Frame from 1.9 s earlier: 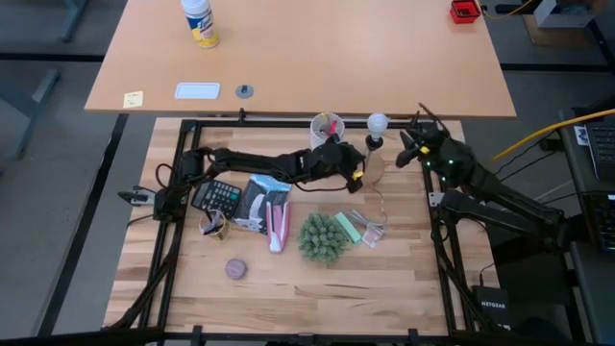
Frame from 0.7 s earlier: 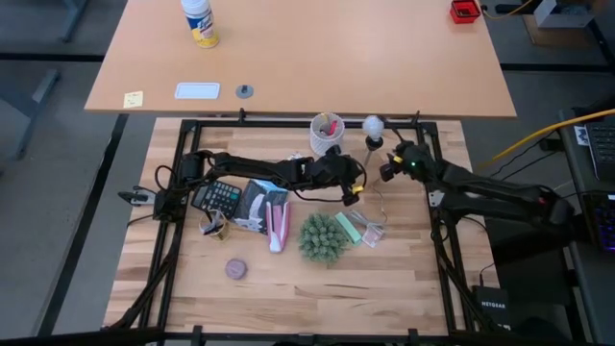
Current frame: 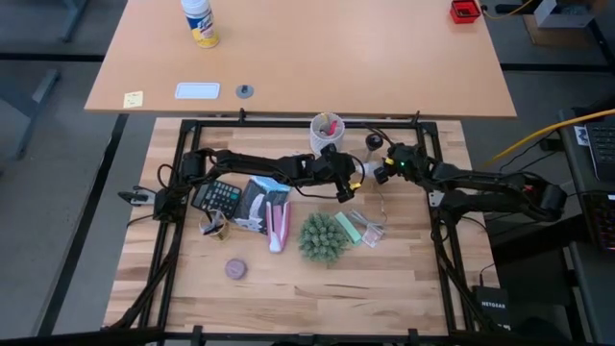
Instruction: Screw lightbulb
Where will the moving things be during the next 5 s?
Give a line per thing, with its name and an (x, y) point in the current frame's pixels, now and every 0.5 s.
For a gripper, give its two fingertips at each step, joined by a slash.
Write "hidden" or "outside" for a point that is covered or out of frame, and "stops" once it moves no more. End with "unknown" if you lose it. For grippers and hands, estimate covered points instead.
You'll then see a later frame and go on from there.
white light bulb: (369, 170) (364, 175) (363, 177) hidden hidden hidden hidden hidden hidden (309, 196) (316, 201)
lamp stand with round wooden base and black socket: (368, 162) (368, 162) (368, 162) (361, 166) (355, 170) (349, 174) (346, 179) stops
robot's left gripper: (354, 170)/(354, 170) (353, 170)/(353, 170) (351, 168)/(351, 168) (346, 174)/(346, 174) (335, 178)/(335, 178) (323, 186)/(323, 186) (320, 181)/(320, 181) (304, 176)/(304, 176) (309, 177)/(309, 177) (306, 181)/(306, 181) (309, 207)/(309, 207)
robot's right gripper: (383, 159)/(388, 156) (382, 157)/(387, 154) (376, 153)/(381, 149) (371, 166)/(375, 162) (363, 171)/(366, 167) (355, 187)/(358, 183) (348, 184)/(351, 179) (348, 176)/(351, 172) stops

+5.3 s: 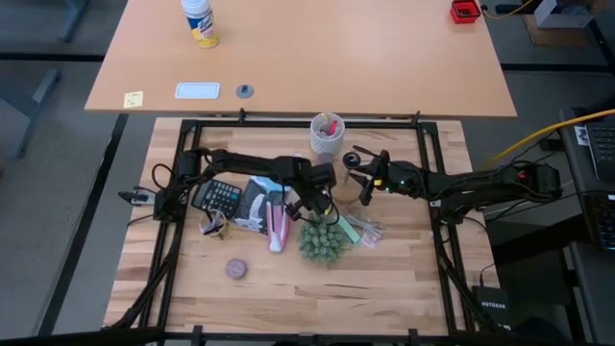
white light bulb: (321, 204) (327, 205) (328, 206) (329, 207) (332, 206) (334, 204) (337, 203) (333, 202) (335, 200) (341, 197) (361, 181)
robot's left gripper: (319, 207)/(319, 207) (325, 197)/(325, 197) (326, 189)/(322, 196) (329, 195)/(322, 204) (329, 198)/(323, 207) (332, 199)/(329, 207) (333, 198)/(331, 206) (321, 202)/(320, 209) (323, 201)/(323, 209) (334, 195)/(334, 203) (356, 188)/(356, 197)
robot's right gripper: (349, 173)/(352, 168) (349, 173)/(352, 168) (349, 173)/(352, 168) (349, 173)/(352, 168) (349, 172)/(352, 167) (349, 170)/(352, 164) (356, 164)/(359, 159) (358, 170)/(361, 165) (360, 170)/(363, 164) (369, 166)/(372, 160) (373, 161)/(377, 156)

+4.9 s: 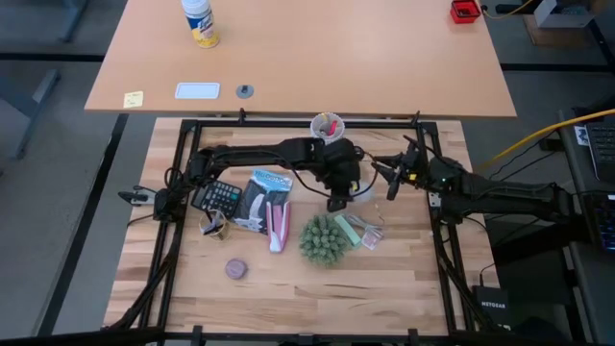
white light bulb: (359, 190) (370, 145) (373, 114) (342, 118) (344, 138) (352, 140) (359, 144) stops
robot's left gripper: (351, 192)/(352, 200) (368, 151)/(368, 160) (372, 118)/(373, 126) (350, 122)/(350, 128) (354, 142)/(354, 151) (360, 140)/(361, 149) (363, 144)/(365, 153) stops
robot's right gripper: (372, 163)/(375, 158) (375, 158)/(378, 153) (375, 158)/(378, 153) (375, 158)/(378, 153) (370, 146)/(373, 141) (369, 141)/(373, 137) (370, 140)/(374, 136) (371, 138)/(375, 133) (375, 135)/(379, 130) (364, 133)/(368, 127) (358, 134)/(362, 129)

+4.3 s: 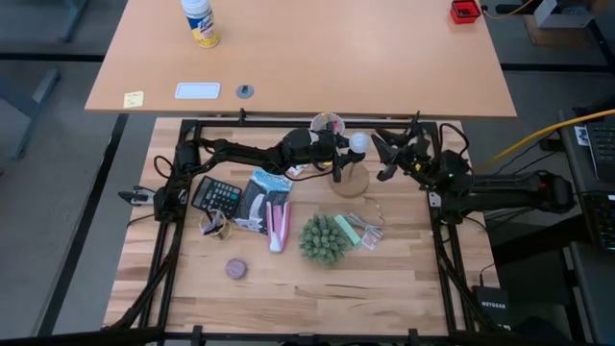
robot's left gripper: (362, 144)/(364, 153) (362, 144)/(363, 153) (362, 146)/(364, 155) (361, 142)/(364, 154) (360, 140)/(365, 155) (353, 148)/(357, 162) (341, 157)/(344, 172) (346, 164)/(346, 175) (356, 163)/(356, 164) (354, 140)/(354, 140) (357, 142)/(357, 142)
robot's right gripper: (373, 134)/(377, 129) (358, 134)/(362, 128) stops

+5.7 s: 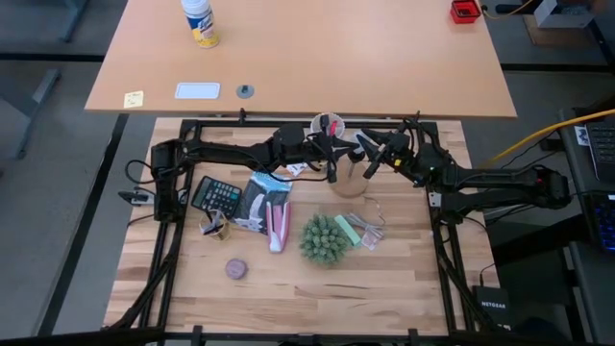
robot's left gripper: (359, 145)/(359, 145) (359, 145)/(359, 145) (359, 145)/(359, 145) (359, 146)/(359, 147) (360, 150)/(360, 151) (361, 154)/(361, 155) (357, 150)/(357, 150) (355, 151)/(355, 151) (357, 157)/(357, 157) (345, 155)/(345, 156) (340, 148)/(340, 148)
robot's right gripper: (357, 135)/(362, 129) (359, 134)/(364, 128) (363, 132)/(367, 126) (375, 122)/(381, 117) (369, 126)/(375, 121) (369, 127)/(374, 123) (368, 128)/(374, 124) (365, 133)/(371, 128) (371, 129)/(376, 125) (379, 130)/(385, 125) (379, 126)/(384, 122)

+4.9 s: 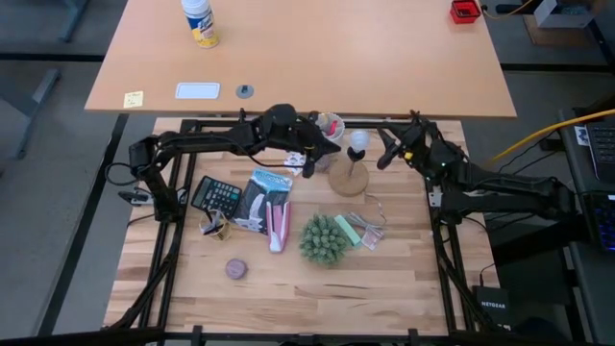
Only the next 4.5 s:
robot's left gripper: (340, 150)/(340, 150) (337, 149)/(337, 149) (344, 155)/(344, 155) (350, 153)/(350, 154) (352, 148)/(351, 149) (352, 145)/(352, 145) (352, 143)/(352, 143) stops
robot's right gripper: (378, 126)/(384, 122) (378, 124)/(380, 122) (372, 125)/(372, 124) (371, 124)/(371, 124) (370, 125)/(370, 125) (367, 129)/(368, 128) (366, 131)/(367, 130) (372, 136)/(372, 136) (371, 140)/(371, 139) (371, 142)/(372, 142)

